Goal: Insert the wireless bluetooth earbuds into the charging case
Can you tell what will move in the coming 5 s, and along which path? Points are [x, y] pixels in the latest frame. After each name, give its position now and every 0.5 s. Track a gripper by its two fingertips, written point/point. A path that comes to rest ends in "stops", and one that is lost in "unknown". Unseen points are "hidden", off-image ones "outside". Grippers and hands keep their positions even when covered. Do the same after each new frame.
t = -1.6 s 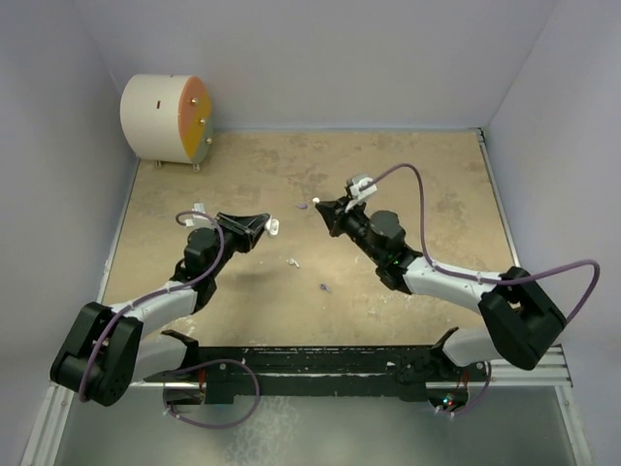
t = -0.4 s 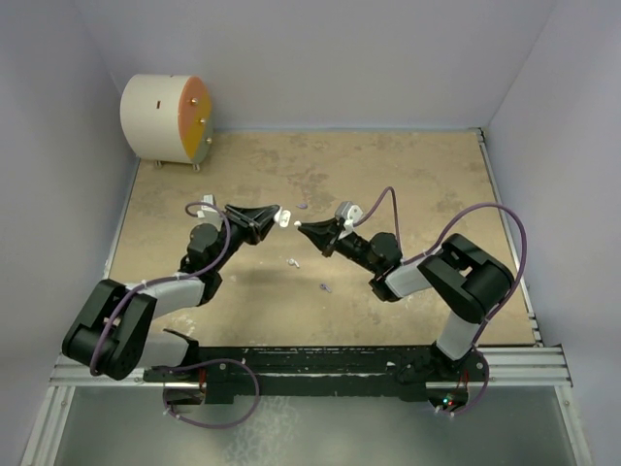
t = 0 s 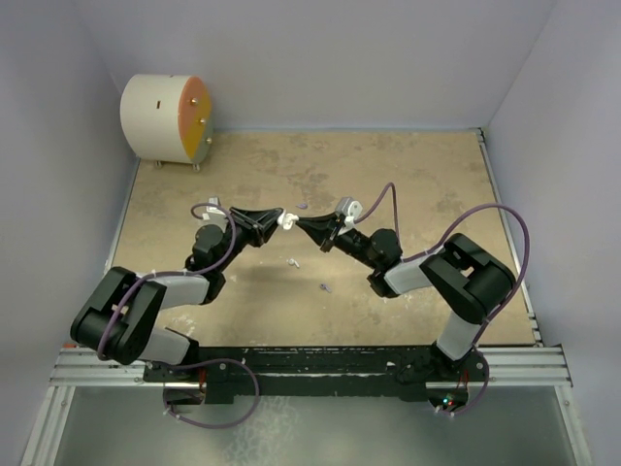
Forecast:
white charging case: [286, 221] [289, 223] [290, 223] [290, 223] [292, 222] [292, 221] [292, 220] [294, 217] [289, 212] [276, 214] [265, 221]
robot's left gripper: [282, 213]/[282, 210] [288, 216]/[288, 213] [289, 216]/[289, 213] [290, 215]/[289, 212] [290, 214]/[290, 210] [290, 214]/[290, 210] [290, 213]/[290, 209] [291, 211]/[290, 208] [292, 207]/[291, 204] [272, 207]/[271, 204] [262, 216]/[261, 213]
robot's right gripper: [297, 220]/[297, 219] [296, 220]/[296, 219] [296, 220]/[296, 219] [296, 220]/[296, 220] [295, 221]/[296, 221] [295, 222]/[296, 221] [295, 223]/[296, 220] [296, 223]/[298, 219] [315, 224]/[323, 212] [306, 197]/[314, 189] [295, 248]/[303, 240]

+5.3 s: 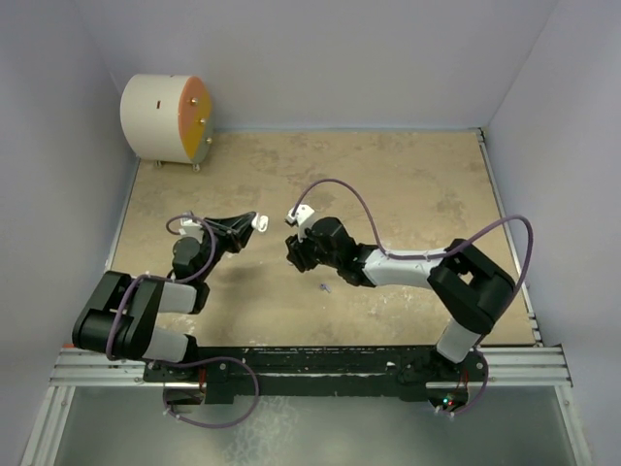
white charging case: [260, 222] [256, 225] [256, 226] [255, 226] [255, 226] [255, 226] [255, 224] [264, 219] [279, 214] [288, 212] [291, 214]
white earbud: [293, 262] hidden hidden hidden hidden hidden [310, 184] [307, 189] [301, 197] [298, 202] [296, 205]
robot's left gripper: [256, 217]/[254, 214] [252, 219]/[251, 216] [251, 220]/[250, 217] [251, 220]/[250, 217] [251, 220]/[249, 217] [250, 220]/[249, 217] [251, 220]/[249, 217] [266, 210]/[264, 206] [281, 207]/[279, 204] [286, 205]/[285, 202] [291, 206]/[289, 203]
robot's right gripper: [288, 256]/[297, 248] [284, 258]/[294, 249] [287, 263]/[296, 254] [289, 263]/[297, 256] [288, 263]/[295, 258] [289, 260]/[290, 259] [296, 217]/[298, 216] [304, 189]/[305, 188] [301, 196]/[302, 195] [298, 201]/[299, 199] [296, 203]/[297, 202]

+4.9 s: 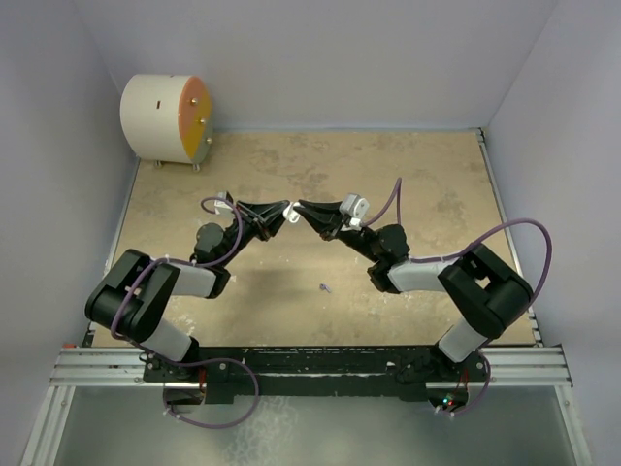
robot's right gripper: [296, 203]/[297, 202] [297, 203]/[297, 202] [296, 204]/[297, 203] [296, 204]/[297, 203] [295, 206]/[296, 205] [296, 207]/[297, 206] [294, 209]/[297, 205] [291, 214]/[298, 203] [297, 192]/[309, 174] [308, 191]/[322, 180] [308, 221]/[324, 213]

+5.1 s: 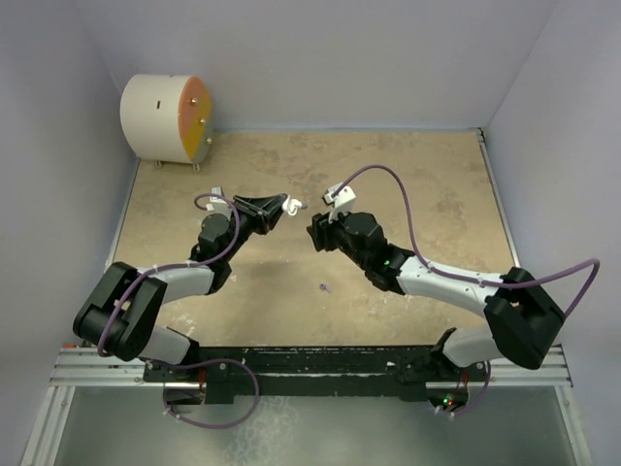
white charging case: [291, 206] [290, 209] [290, 211] [290, 211] [291, 213] [291, 212] [291, 204] [297, 196] [303, 198] [304, 197] [290, 200]
robot's left gripper: [286, 200]/[285, 196] [285, 203]/[285, 199] [286, 205]/[286, 201] [287, 205]/[287, 201] [287, 206]/[287, 203] [287, 207]/[287, 204] [286, 202]/[286, 198] [291, 192]/[290, 188] [299, 195]/[298, 191] [299, 196]/[298, 193] [291, 203]/[290, 200]
robot's right gripper: [308, 227]/[324, 218] [302, 222]/[319, 214] [297, 219]/[315, 211] [296, 219]/[314, 211] [299, 211]/[317, 204] [297, 208]/[321, 200] [303, 217]/[329, 208] [296, 221]/[321, 210] [296, 216]/[322, 207] [302, 207]/[329, 201] [321, 197]/[354, 195]

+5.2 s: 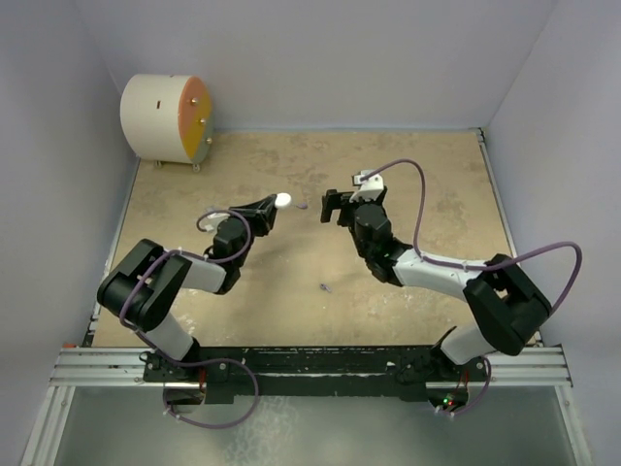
white charging case: [282, 201] [282, 210] [279, 214] stops
purple charging case: hidden hidden hidden [396, 264] [396, 264] [396, 264] [396, 264] [374, 263] [343, 260] [328, 260] [319, 259]
robot's left gripper: [277, 200]/[275, 196] [274, 201]/[276, 197] [273, 211]/[274, 207] [268, 207]/[270, 204] [263, 209]/[271, 198] [247, 202]/[258, 189] [239, 193]/[250, 179] [237, 203]/[249, 190] [232, 215]/[244, 202] [231, 231]/[242, 218] [246, 238]/[257, 226]
robot's right gripper: [325, 196]/[359, 193] [330, 196]/[361, 193] [347, 214]/[377, 219] [367, 219]/[392, 236] [387, 223]/[407, 247] [398, 232]/[417, 258] [391, 242]/[412, 266] [380, 238]/[403, 259] [329, 245]/[355, 259] [294, 234]/[319, 241] [309, 223]/[339, 224]

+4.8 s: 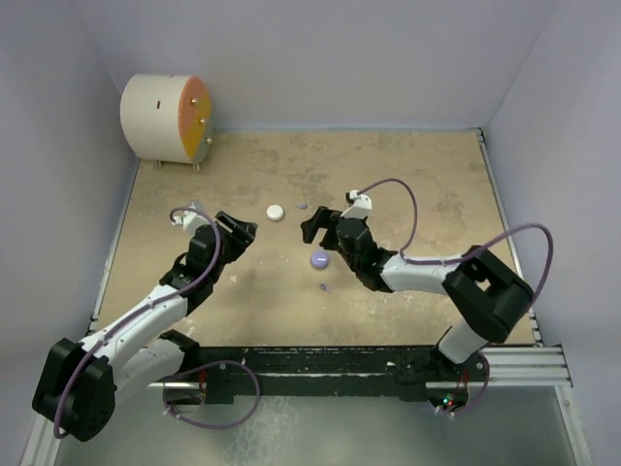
purple charging case: [319, 259] [319, 259] [319, 259] [319, 259] [319, 259] [319, 259] hidden hidden hidden [283, 243] [278, 239]
robot's left gripper: [242, 236]/[254, 224] [247, 236]/[258, 224] [250, 234]/[261, 223] [251, 235]/[262, 224] [254, 234]/[265, 223] [254, 235]/[265, 224] [254, 235]/[265, 225] [254, 236]/[265, 225] [257, 248]/[264, 237] [261, 242]/[265, 233] [269, 238]/[272, 231]
robot's right gripper: [303, 224]/[332, 227] [318, 246]/[350, 243] [316, 259]/[344, 246] [308, 258]/[334, 243] [315, 266]/[339, 251] [316, 268]/[335, 254] [314, 267]/[331, 254] [312, 265]/[324, 255] [294, 259]/[306, 250] [279, 251]/[291, 243] [275, 250]/[286, 242]

